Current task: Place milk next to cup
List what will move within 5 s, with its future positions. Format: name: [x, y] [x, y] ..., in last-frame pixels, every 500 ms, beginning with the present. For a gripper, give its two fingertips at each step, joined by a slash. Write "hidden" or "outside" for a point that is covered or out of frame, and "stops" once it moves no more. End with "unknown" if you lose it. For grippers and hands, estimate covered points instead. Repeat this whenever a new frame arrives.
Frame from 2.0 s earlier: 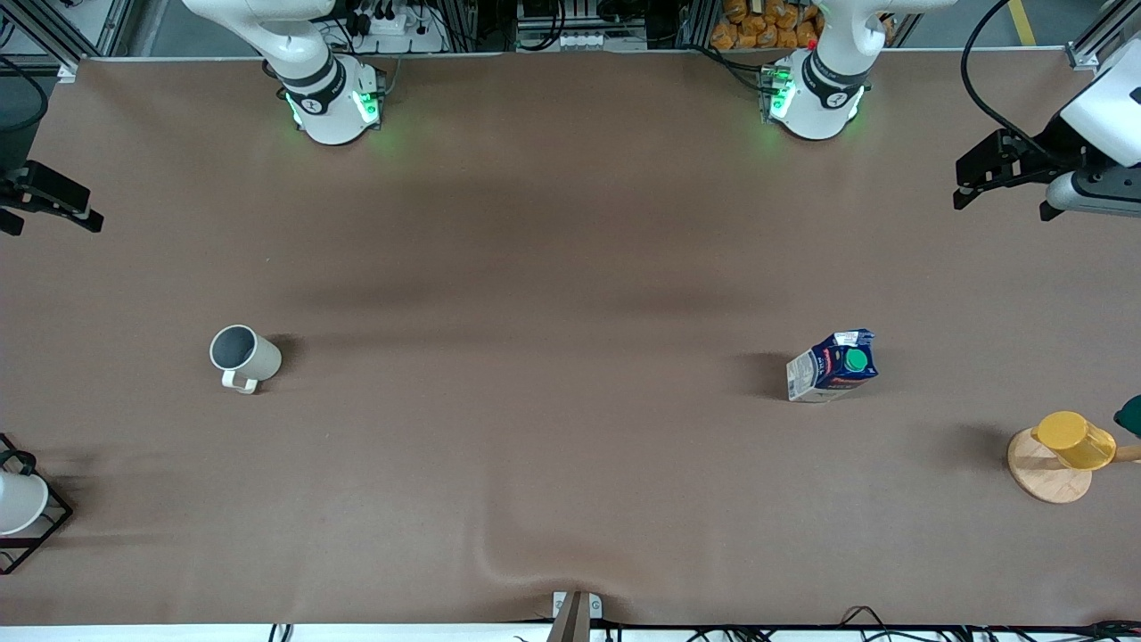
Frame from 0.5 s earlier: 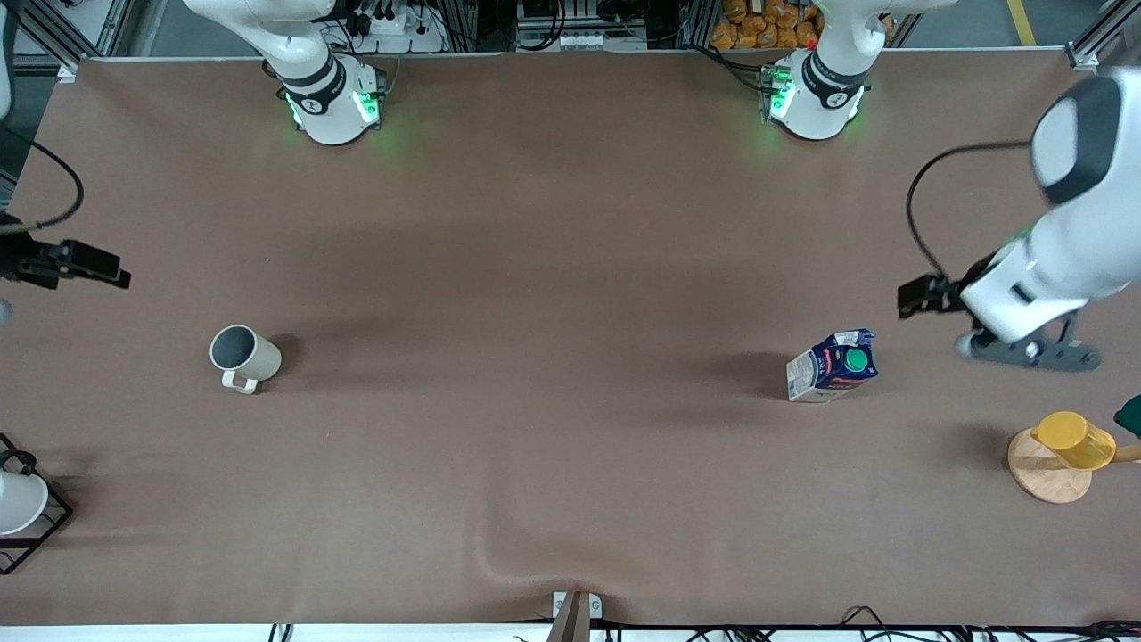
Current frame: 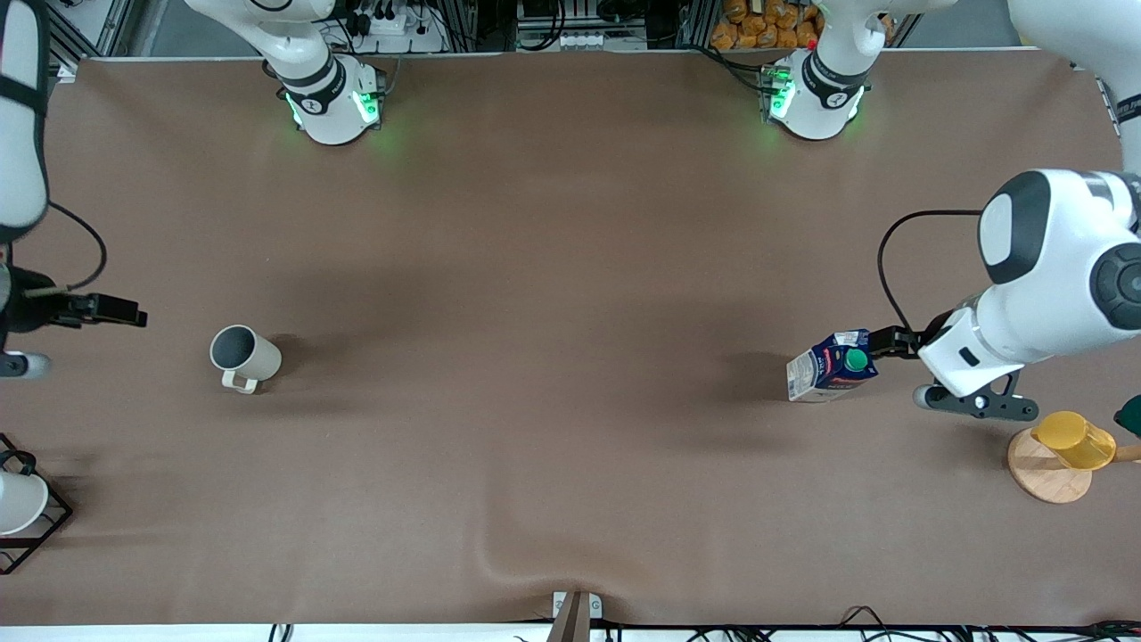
grey mug: [244, 357] [244, 357] [244, 357] [248, 357] [268, 362] [317, 366] [411, 366] [515, 374] [535, 371] stops
blue and white milk carton: [831, 366] [831, 366] [831, 366] [831, 366] [846, 376] [857, 383] [861, 382] [852, 378] [810, 351] [760, 322] [743, 314]
robot's left gripper: [875, 355]/[936, 363] [850, 361]/[908, 364] [828, 355]/[883, 357] [824, 356]/[864, 356] [849, 367]/[872, 366] [866, 364]/[887, 363] [870, 362]/[891, 361] [862, 355]/[883, 354] [814, 326]/[836, 325] [763, 292]/[785, 290] [743, 283]/[764, 281]
robot's right gripper: [82, 322]/[142, 321] [146, 344]/[197, 342] [191, 351]/[229, 350] [213, 354]/[221, 353] [211, 356]/[213, 356] [288, 359]/[290, 360] [387, 351]/[389, 352] [500, 358]/[501, 359] [519, 355]/[522, 357] [489, 345]/[523, 369] [313, 374]/[364, 396]

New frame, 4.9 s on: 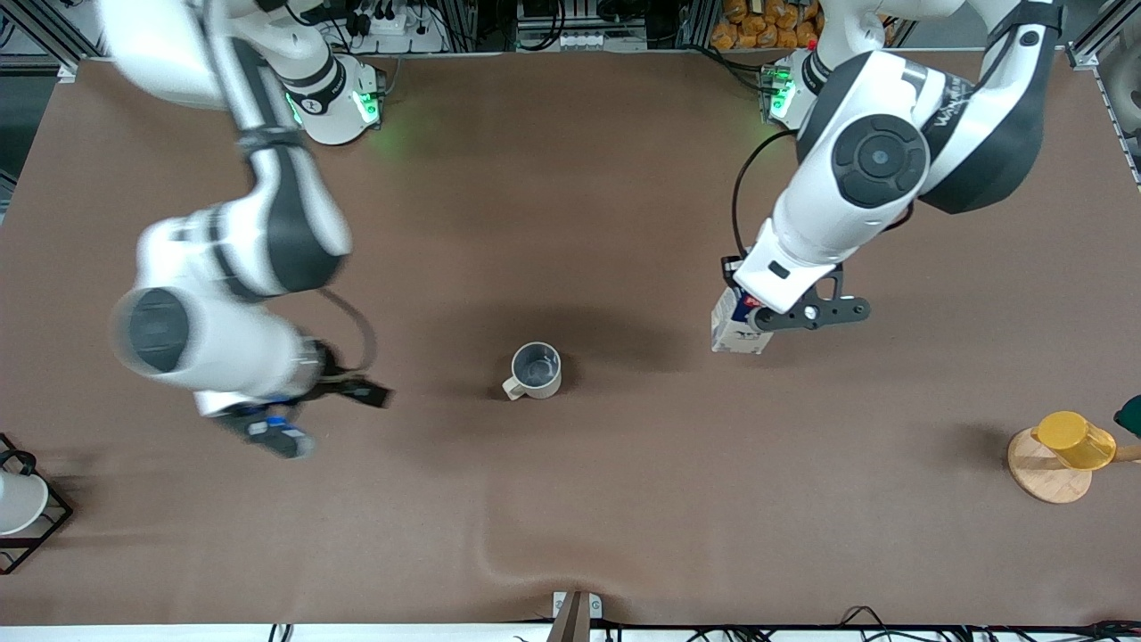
blue and white milk carton: [743, 314] hidden hidden hidden hidden [550, 299] stops
robot's left gripper: [747, 285]/[769, 283] [666, 240]/[687, 237] [584, 230]/[603, 229] [547, 258]/[566, 257] [541, 275]/[558, 274] [545, 283]/[563, 282] [539, 286]/[557, 284] [517, 285]/[567, 281] [524, 269]/[583, 265] [800, 405]/[850, 371] [882, 397]/[937, 369]
robot's right gripper: [335, 371]/[385, 395] [165, 394]/[222, 402] [35, 368]/[99, 359] [12, 260]/[79, 253] [58, 258]/[125, 252] [30, 256]/[102, 251] stops

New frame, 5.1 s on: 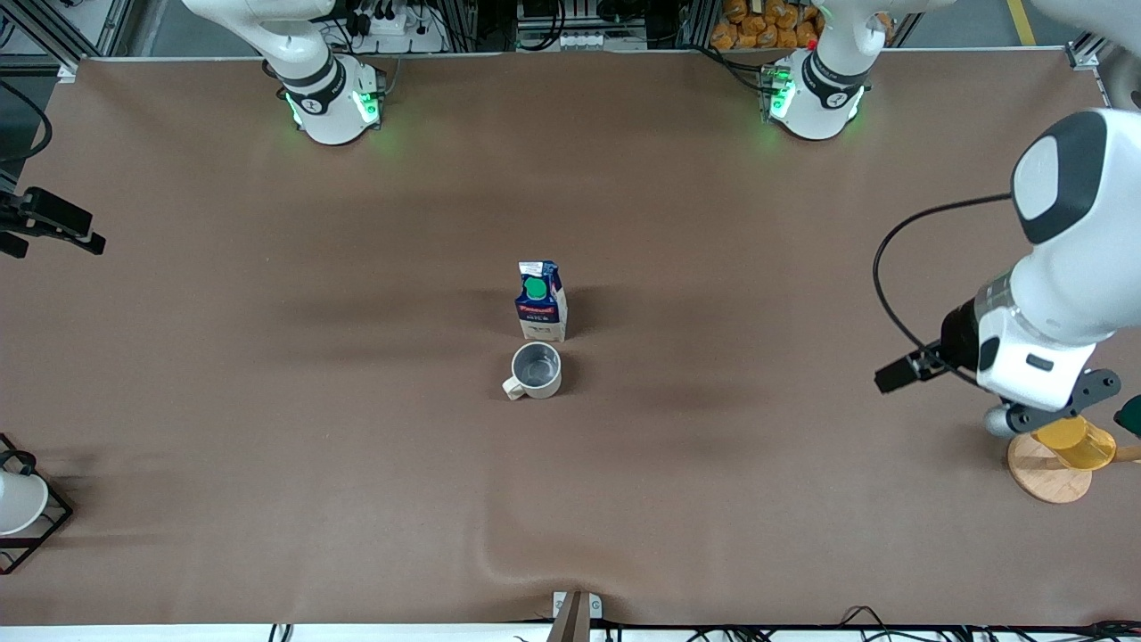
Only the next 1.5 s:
robot's left gripper: [883, 386]/[940, 361] [926, 300]/[995, 292] [930, 231]/[1008, 236] [939, 217]/[1016, 222]

